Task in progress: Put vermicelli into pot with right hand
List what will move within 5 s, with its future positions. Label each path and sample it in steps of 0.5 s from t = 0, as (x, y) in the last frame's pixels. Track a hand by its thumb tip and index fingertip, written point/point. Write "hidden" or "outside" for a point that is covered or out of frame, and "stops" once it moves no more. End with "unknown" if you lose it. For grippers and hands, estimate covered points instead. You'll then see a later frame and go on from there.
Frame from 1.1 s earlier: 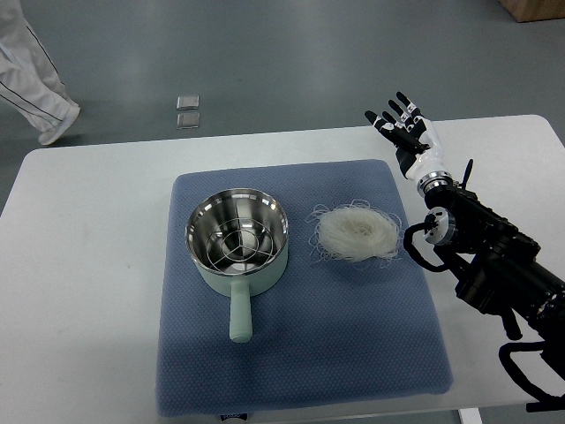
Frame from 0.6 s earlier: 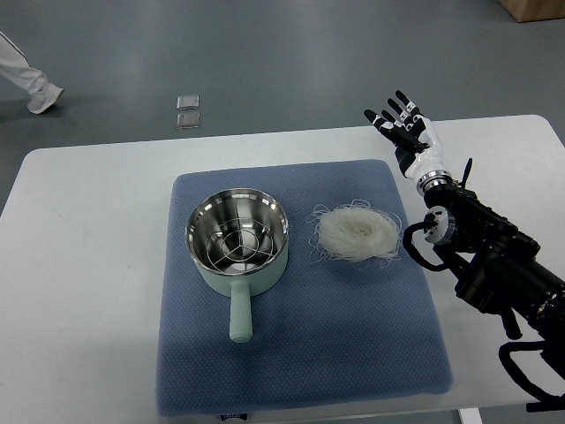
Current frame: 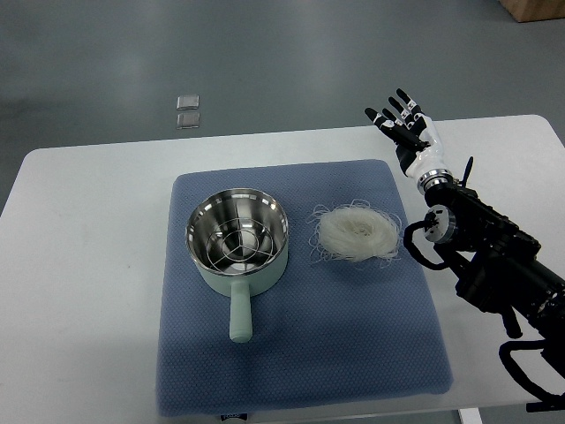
white vermicelli bundle: (357, 232) (357, 232) (357, 232) (357, 232) (357, 232) (357, 232) (356, 233) (356, 234) (355, 233) (349, 226) (336, 200)
black and white robot hand: (367, 110)/(399, 90) (367, 100)/(399, 78) (364, 82)/(395, 50) (361, 102)/(375, 42) (370, 163)/(354, 110) (380, 224)/(332, 178) (383, 248)/(332, 204) (383, 259)/(335, 214) (382, 254)/(341, 210) (370, 237)/(340, 207) (357, 207)/(328, 181)

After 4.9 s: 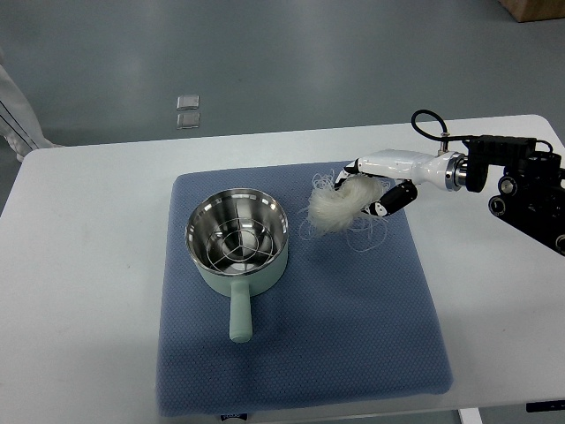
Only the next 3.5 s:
white vermicelli bundle: (343, 203) (304, 187) (265, 171) (235, 189) (217, 224) (232, 228) (238, 230) (238, 230)
black and white robot hand: (364, 210)/(335, 185) (327, 193)/(298, 166) (291, 176)/(260, 147) (261, 193)/(228, 166) (243, 226)/(207, 199) (250, 225)/(215, 193) (253, 190)/(221, 149) (286, 119)/(276, 74)

